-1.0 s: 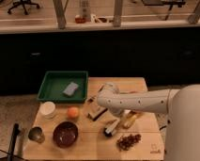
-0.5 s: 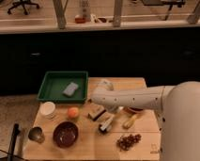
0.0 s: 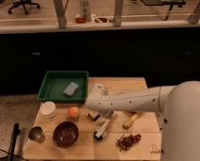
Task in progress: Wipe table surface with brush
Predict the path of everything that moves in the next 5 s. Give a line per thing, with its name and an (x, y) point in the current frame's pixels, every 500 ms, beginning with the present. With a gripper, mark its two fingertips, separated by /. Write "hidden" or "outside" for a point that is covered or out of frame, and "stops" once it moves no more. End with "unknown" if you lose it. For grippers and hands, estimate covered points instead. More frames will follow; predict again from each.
white brush with black bristles: (105, 125) (114, 125) (112, 123) (108, 121) (114, 124) (117, 124) (115, 120) (106, 122) (107, 127) (110, 127) (110, 127)
red bowl: (134, 102) (134, 102) (134, 102) (134, 102) (134, 102) (136, 100) (137, 98) stops
robot's right gripper: (110, 122)/(109, 121) (118, 124)/(117, 123) (121, 118)/(120, 117) (112, 119)/(111, 118) (113, 125)/(112, 125) (124, 124)/(123, 123) (119, 119)/(118, 118) (110, 120)/(109, 119) (112, 124)/(111, 123) (116, 125)/(115, 124) (116, 125)/(115, 124)

